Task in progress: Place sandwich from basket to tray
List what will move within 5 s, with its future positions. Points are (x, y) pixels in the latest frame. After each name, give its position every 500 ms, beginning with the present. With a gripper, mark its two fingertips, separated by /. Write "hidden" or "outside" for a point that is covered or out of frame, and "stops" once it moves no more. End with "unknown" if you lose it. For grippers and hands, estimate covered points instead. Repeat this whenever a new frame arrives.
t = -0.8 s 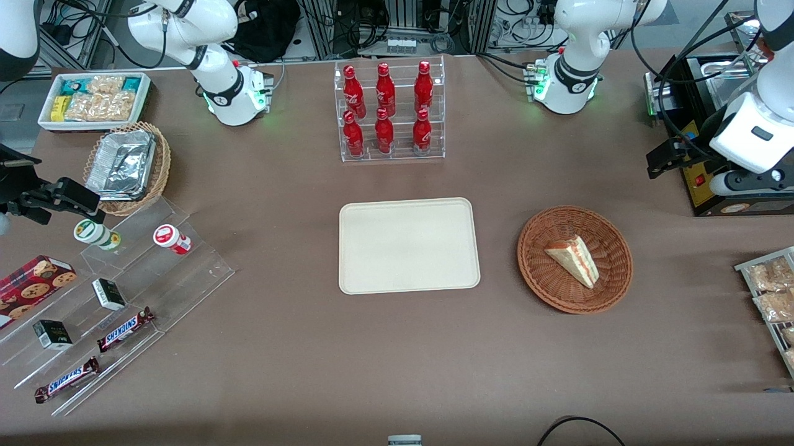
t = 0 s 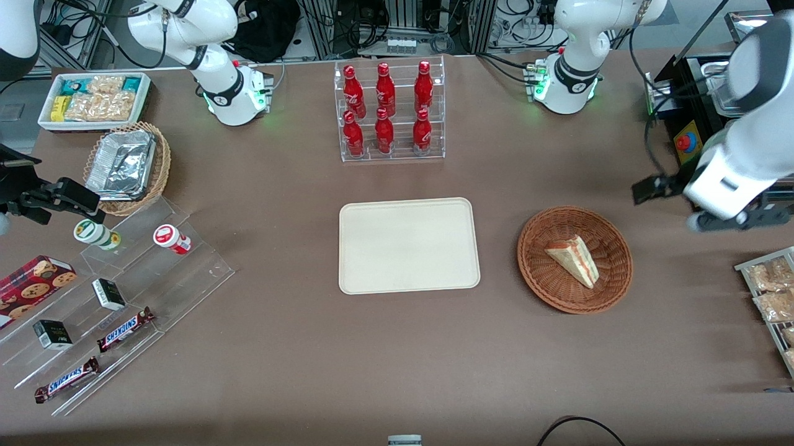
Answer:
triangular sandwich: (574, 260) (574, 260) (574, 260) (574, 260) (574, 260) (574, 260) (577, 263) (549, 260) (488, 260) (438, 255) (421, 249)
gripper: (637, 200)/(684, 195) (601, 243)/(636, 228) (576, 256)/(599, 232) (566, 256)/(588, 233) (561, 258)/(583, 236) (559, 259)/(580, 239) (569, 257)/(574, 251) (561, 249)/(565, 245) (474, 237)/(479, 234) (425, 234)/(430, 233) (417, 228)/(422, 227)

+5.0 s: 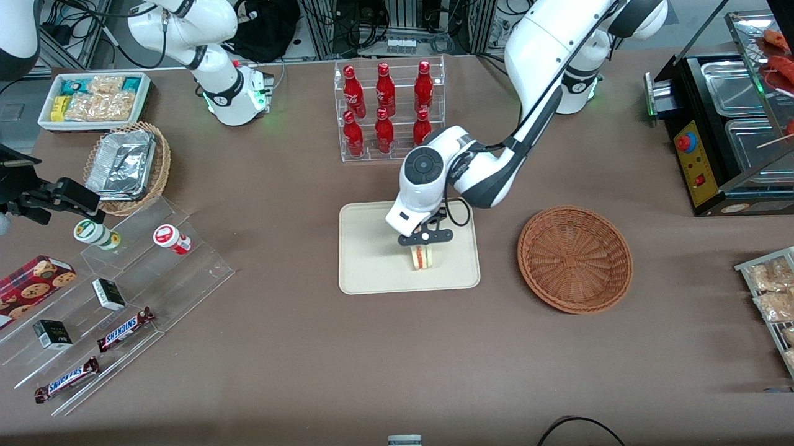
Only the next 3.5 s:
gripper: (416, 227)/(421, 226) (406, 224)/(416, 223) (401, 231)/(434, 226) (480, 224)/(519, 212) (590, 190)/(636, 180) (645, 164)/(694, 155) (652, 162)/(703, 158) (662, 169)/(714, 166)

